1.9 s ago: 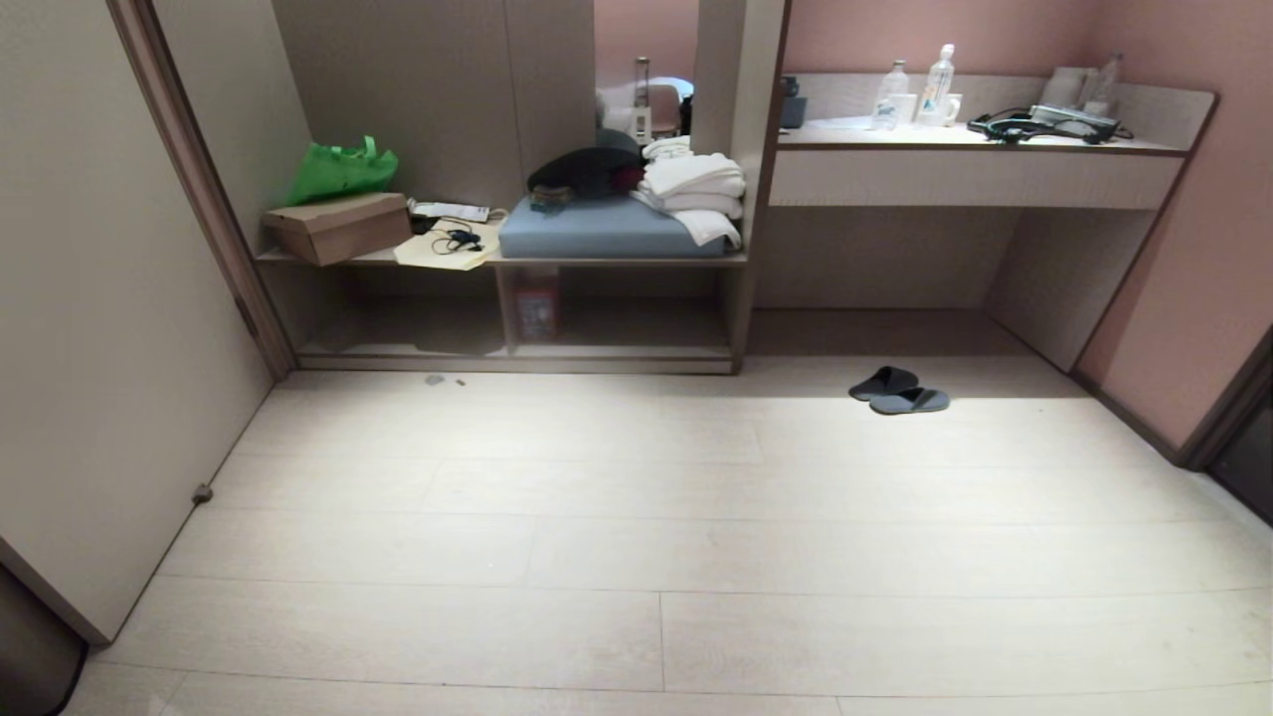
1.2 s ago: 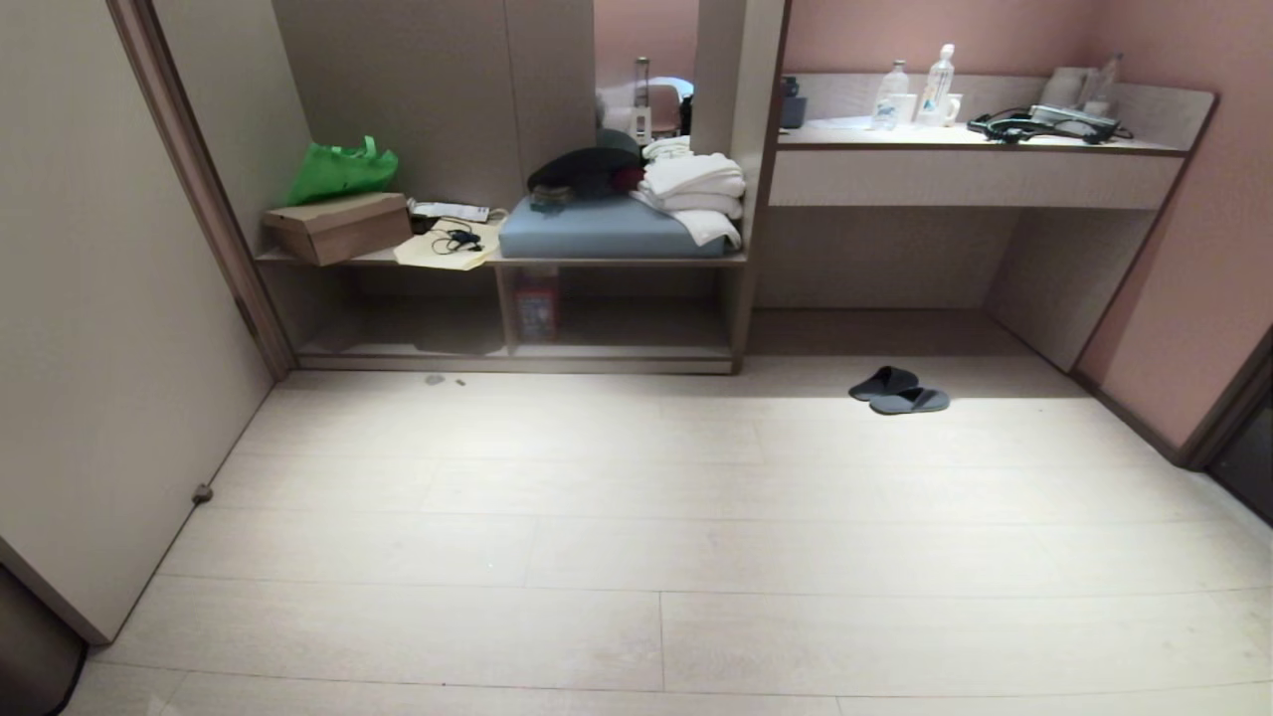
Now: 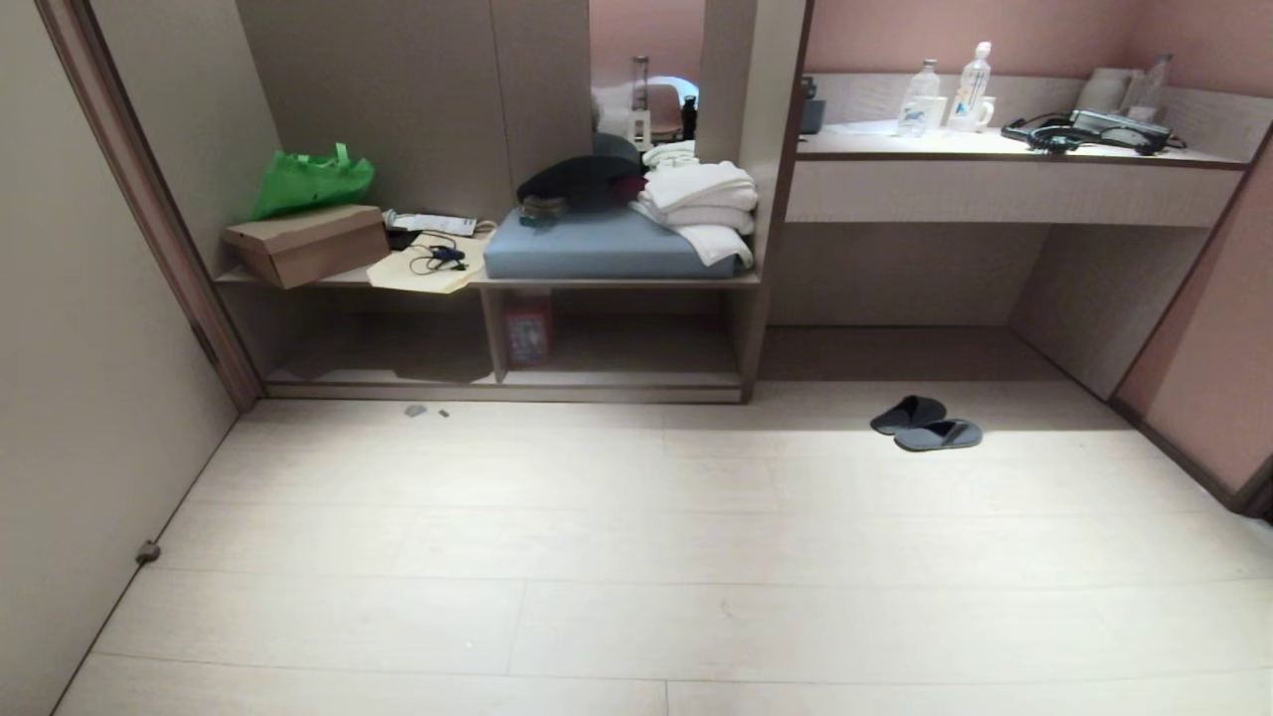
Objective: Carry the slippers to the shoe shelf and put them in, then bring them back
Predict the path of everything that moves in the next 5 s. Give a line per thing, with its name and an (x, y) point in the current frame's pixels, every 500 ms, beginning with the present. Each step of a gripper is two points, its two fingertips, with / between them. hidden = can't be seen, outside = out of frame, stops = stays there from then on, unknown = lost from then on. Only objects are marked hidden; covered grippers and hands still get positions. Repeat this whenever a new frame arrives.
dark grey slipper: (909, 416) (925, 437) (942, 461) (961, 486) (985, 515) (1011, 548) (1033, 577) (1038, 585) (984, 557) (870, 507) (732, 473)
dark grey slipper: (939, 436) (958, 459) (979, 484) (1001, 513) (1028, 546) (1056, 581) (1082, 614) (1088, 622) (1033, 590) (912, 531) (768, 486)

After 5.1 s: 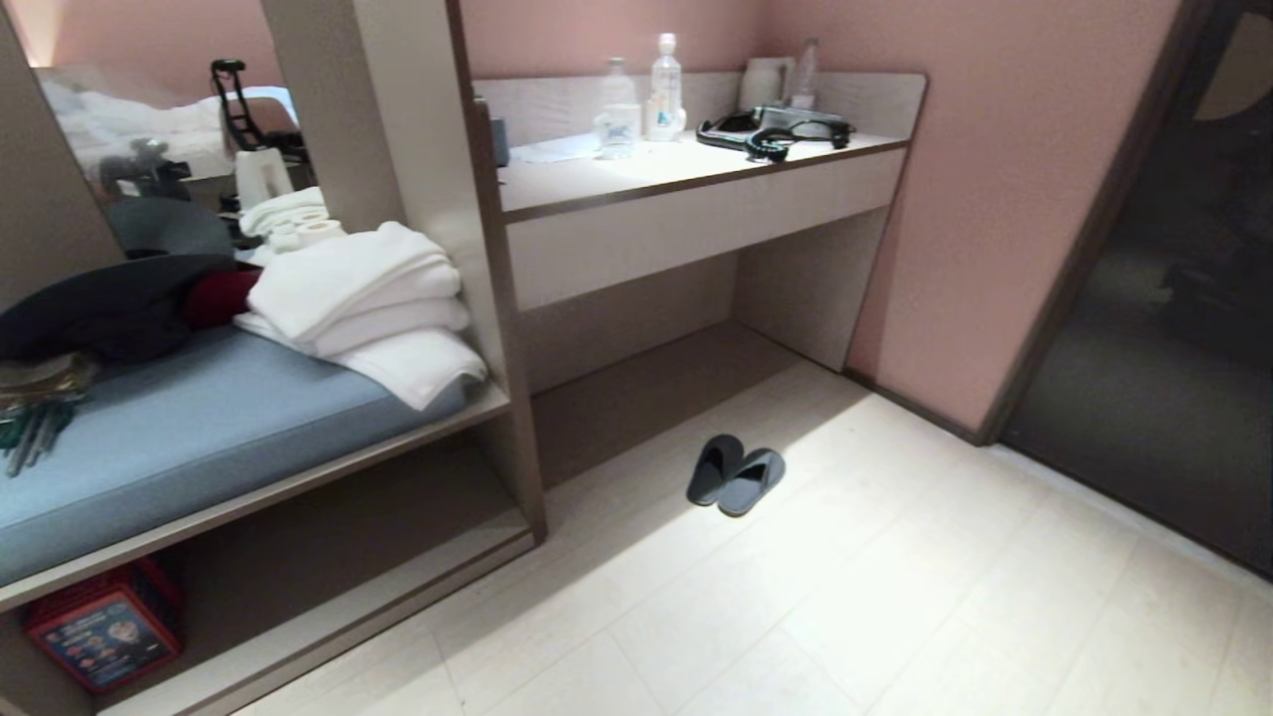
dark grey slipper: (714, 469) (591, 468) (483, 488) (443, 497) (444, 507) (429, 544) (414, 580) (403, 607) (399, 605) (395, 578) (392, 551)
dark grey slipper: (750, 481) (627, 472) (521, 487) (483, 493) (484, 503) (473, 539) (461, 575) (453, 601) (451, 599) (448, 571) (444, 543)

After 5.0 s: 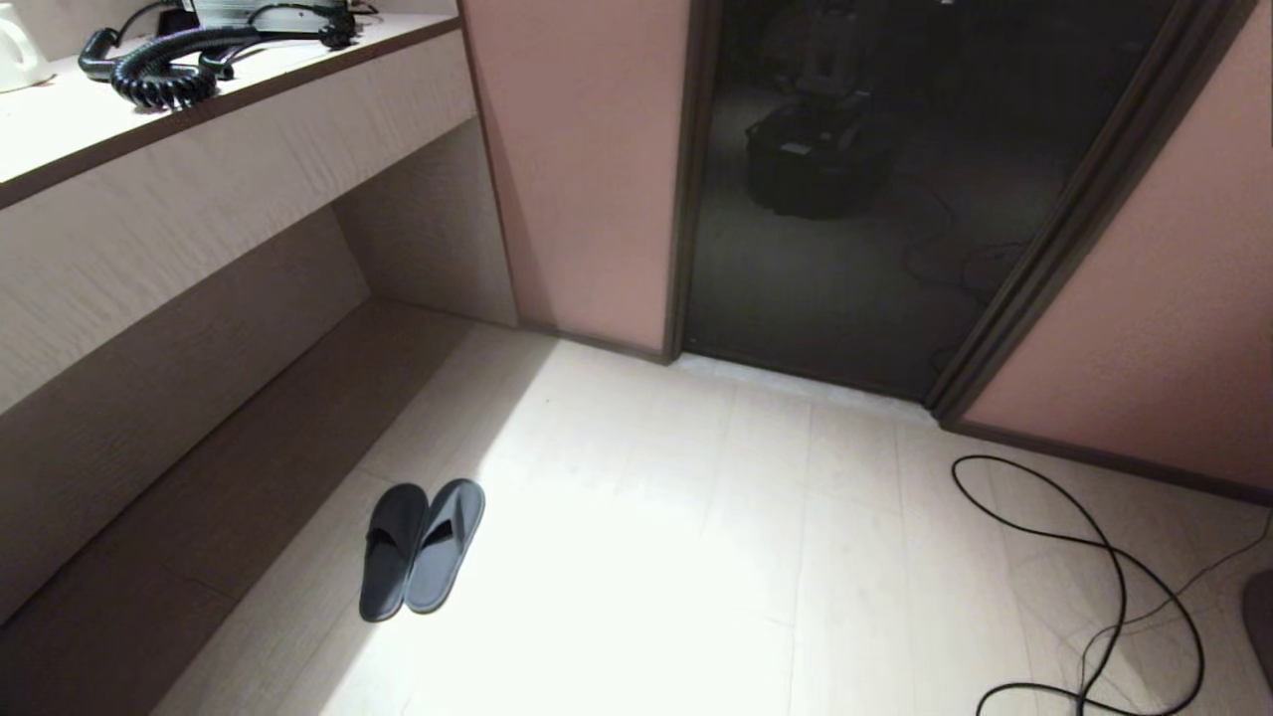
dark grey slipper: (392, 551) (385, 519) (376, 489) (362, 460) (348, 431) (330, 402) (304, 371) (273, 339) (234, 305) (185, 269) (153, 249)
dark grey slipper: (444, 543) (439, 513) (434, 483) (423, 454) (412, 425) (399, 396) (380, 363) (358, 331) (327, 296) (286, 258) (260, 235)

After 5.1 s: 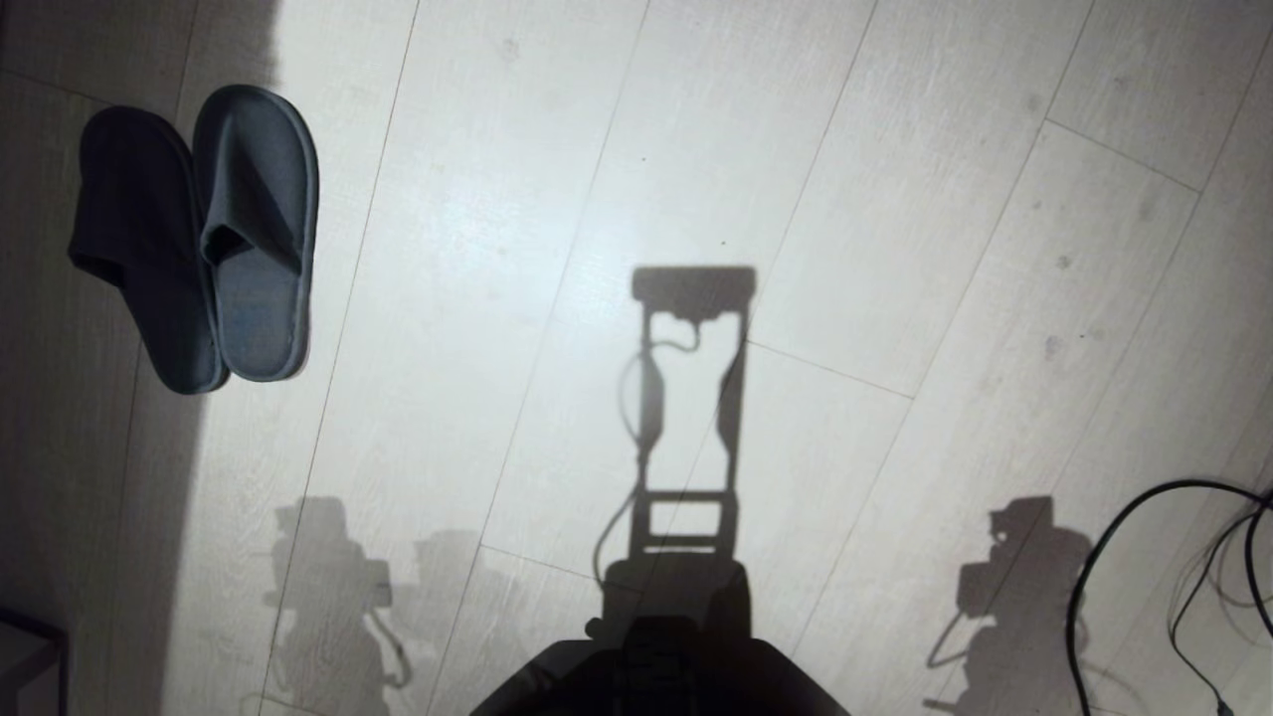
left gripper: outside outside (127, 356)/(137, 368) (198, 266)/(207, 277) (222, 248)/(230, 260) (193, 238)/(203, 259) (125, 261)/(194, 285) (118, 282)/(202, 303) (121, 302)/(213, 320) (138, 317)/(228, 327) (156, 332)/(243, 333)

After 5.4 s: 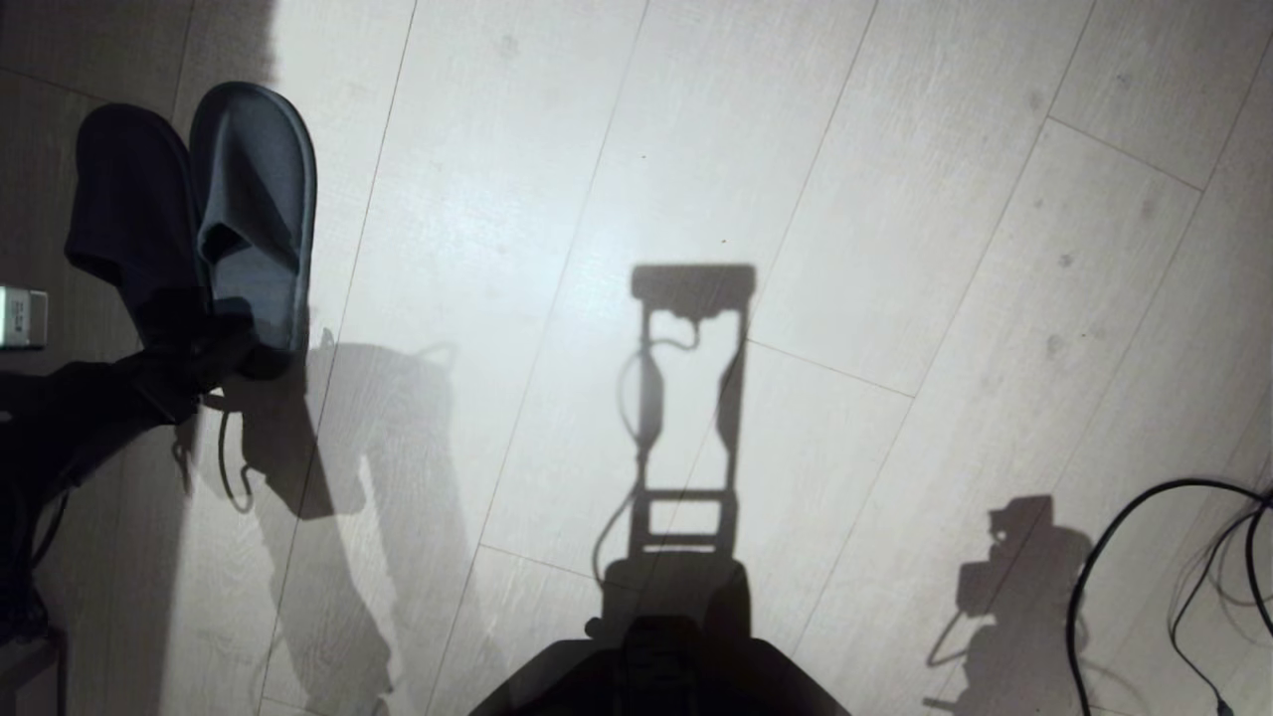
left gripper: (171, 344)/(255, 338) (192, 300)/(278, 307) (177, 291)/(273, 293) (161, 285)/(264, 295) (149, 280)/(252, 299) (138, 275)/(240, 304) (131, 274)/(232, 308) (129, 278)/(231, 312) (136, 282)/(236, 314) (143, 284)/(242, 312) (126, 276)/(230, 300)

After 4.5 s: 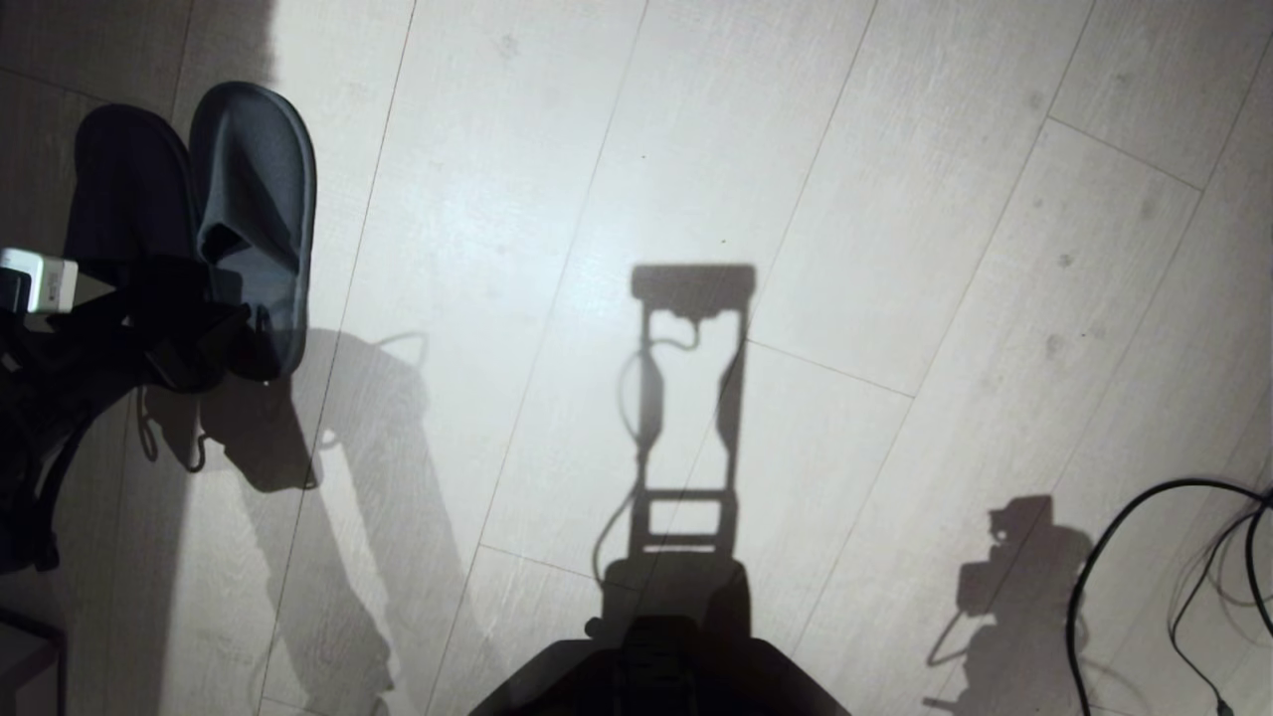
dark grey slipper: (145, 247) (136, 237) (120, 226) (117, 226) (119, 225) (123, 215) (118, 210) (111, 212) (104, 223) (132, 235) (145, 237)
left gripper: (143, 284)/(243, 312) (125, 275)/(230, 299) (97, 261)/(197, 286) (90, 268)/(188, 292) (99, 268)/(203, 286) (119, 259)/(226, 270) (122, 249)/(230, 254) (114, 248)/(220, 247) (108, 261)/(210, 261) (126, 277)/(228, 263) (139, 278)/(241, 264)

